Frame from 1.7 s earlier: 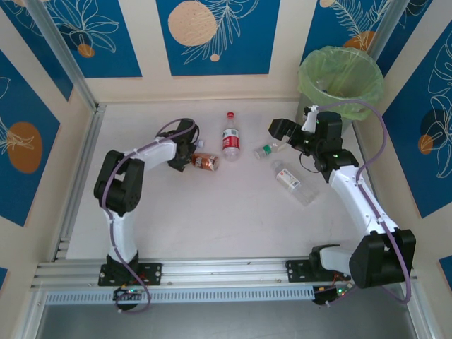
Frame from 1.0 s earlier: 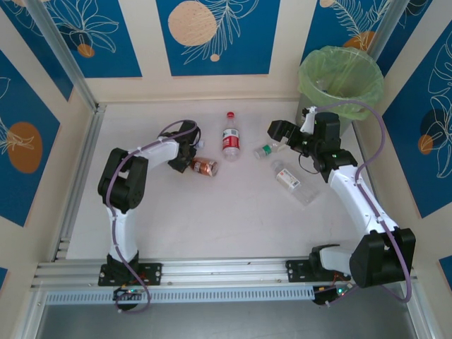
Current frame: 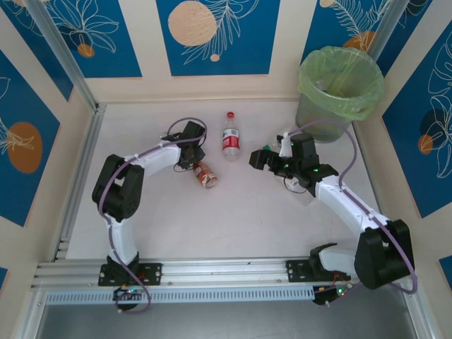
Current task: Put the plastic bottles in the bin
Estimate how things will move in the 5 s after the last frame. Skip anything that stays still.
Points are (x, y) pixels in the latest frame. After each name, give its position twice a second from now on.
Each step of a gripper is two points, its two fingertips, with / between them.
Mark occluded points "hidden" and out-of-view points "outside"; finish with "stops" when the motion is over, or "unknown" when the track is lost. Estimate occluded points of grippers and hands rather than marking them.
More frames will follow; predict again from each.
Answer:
brown-labelled bottle: (202, 172) (212, 172) (217, 173) (218, 173) (218, 172) (220, 170) (228, 161) (247, 141) (282, 104) (316, 68) (334, 60)
robot's left gripper: (190, 162)/(196, 157) (206, 163)/(212, 160) (212, 158)/(218, 155) (212, 159)/(218, 155) (211, 159)/(218, 155) (206, 154)/(226, 144) (197, 154)/(216, 145) (181, 163)/(201, 154) (180, 165)/(201, 157) (181, 166)/(202, 158) (183, 169)/(204, 160)
robot's right gripper: (251, 159)/(269, 164) (222, 177)/(235, 181) (210, 178)/(219, 183) (208, 178)/(214, 182) (208, 178)/(214, 182) (209, 180)/(215, 183) (215, 176)/(222, 178) (234, 155)/(241, 158) (264, 120)/(271, 123) (301, 76)/(311, 79) (334, 64)/(345, 70)

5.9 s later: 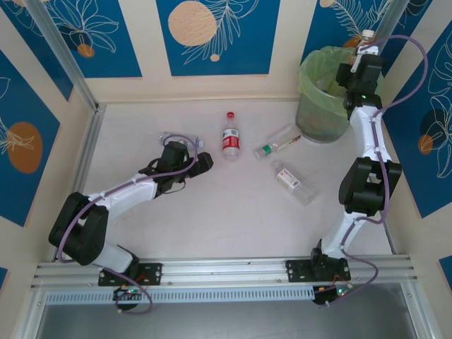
brown-labelled bottle: (357, 59) hidden hidden hidden hidden (346, 92) stops
robot's left gripper: (189, 170)/(208, 161) (188, 169)/(208, 160) (184, 171)/(204, 162) (175, 171)/(195, 161) (175, 168)/(196, 158) (179, 162)/(200, 156) (176, 163)/(198, 156) (174, 164)/(196, 157) (172, 165)/(195, 158) stops
robot's right gripper: (346, 66)/(362, 69) (343, 66)/(364, 67) (323, 63)/(351, 63) (310, 71)/(339, 72) (294, 104)/(319, 104) (275, 156)/(298, 152) (276, 183)/(295, 172) (285, 181)/(302, 167) (280, 185)/(296, 173) stops

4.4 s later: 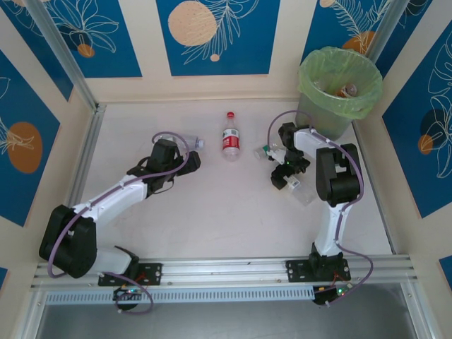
clear bottle with white label: (294, 182) (294, 182) (293, 180) (290, 173) (288, 159) (289, 143) (299, 122) (312, 94) (325, 67) (333, 50) hidden
robot's right gripper: (281, 187)/(297, 173) (282, 185)/(295, 175) (282, 181)/(292, 174) (279, 172)/(289, 165) (275, 155)/(286, 149) (278, 137)/(291, 132) (284, 118)/(297, 116) (296, 85)/(310, 85) (324, 45)/(340, 49) (337, 35)/(356, 37) (326, 42)/(344, 37)

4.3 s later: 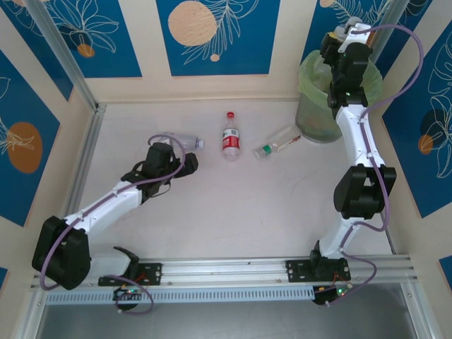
clear bottle with white label: (333, 50) hidden hidden hidden hidden (324, 85) stops
bluish clear bottle with white cap: (181, 141) (181, 141) (181, 141) (181, 141) (181, 141) (181, 141) (181, 141) (181, 141) (184, 154) (198, 175) (213, 193)
robot's left gripper: (169, 166)/(192, 160) (168, 168)/(191, 162) (167, 170)/(190, 163) (167, 170)/(190, 163) (167, 170)/(190, 164) (170, 159)/(192, 150) (165, 136)/(188, 132) (163, 124)/(183, 123) (169, 139)/(188, 137) (173, 159)/(192, 156) (188, 169)/(208, 180)
robot's right gripper: (334, 35)/(352, 39) (328, 40)/(347, 38) (326, 48)/(349, 39) (322, 53)/(349, 42) (310, 56)/(339, 45) (282, 86)/(310, 84) (276, 122)/(299, 124) (279, 130)/(303, 132) (282, 134)/(307, 137) (280, 134)/(305, 136) (275, 136)/(300, 138)

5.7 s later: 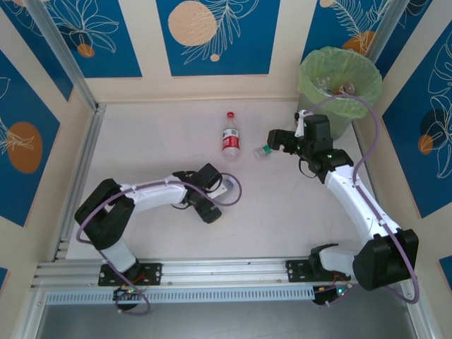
bluish clear bottle with white cap: (216, 197) (214, 196) (218, 193) (220, 192) (225, 185) (235, 173) (238, 171) (239, 170) (242, 168) (251, 164) (259, 152)
robot's left gripper: (200, 195)/(213, 215) (200, 198)/(210, 213) (203, 197)/(210, 208) (204, 198)/(212, 208) (209, 193)/(216, 201) (223, 185)/(229, 193) (227, 185)/(233, 192) (228, 185)/(235, 193) (225, 177)/(239, 194) (195, 163)/(217, 173) (159, 168)/(184, 164)
robot's right gripper: (273, 135)/(297, 138) (273, 137)/(297, 139) (271, 138)/(296, 141) (269, 143)/(293, 147) (260, 151)/(281, 158) (250, 149)/(260, 161) (243, 149)/(249, 155) (245, 150)/(249, 153) (249, 146)/(253, 149) (258, 140)/(263, 143) (268, 126)/(274, 128)

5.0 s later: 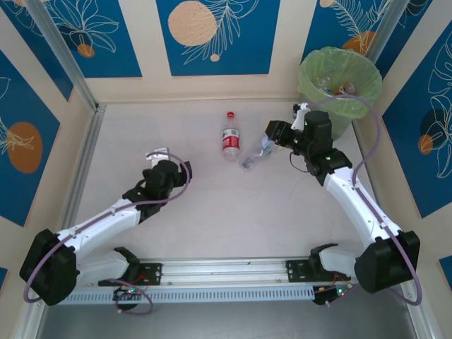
bluish clear bottle with white cap: (260, 151) (288, 116) (321, 67) hidden hidden hidden hidden hidden (336, 85) stops
robot's left gripper: (157, 168)/(183, 164) (144, 175)/(169, 166) (153, 172)/(179, 165) (153, 171)/(179, 164) (153, 170)/(178, 164) (152, 171)/(178, 165) (155, 173)/(180, 168) (159, 174)/(184, 169) (165, 172)/(190, 167) (173, 167)/(196, 162) (178, 163)/(200, 158)
robot's right gripper: (269, 125)/(275, 127) (298, 98)/(304, 100) (333, 46)/(342, 48) (339, 16)/(349, 16) (323, 38)/(332, 35) (325, 52)/(333, 50) (332, 65)/(345, 61) (325, 63)/(347, 61) (315, 58)/(344, 59) (296, 81)/(322, 89) (263, 118)/(284, 127)

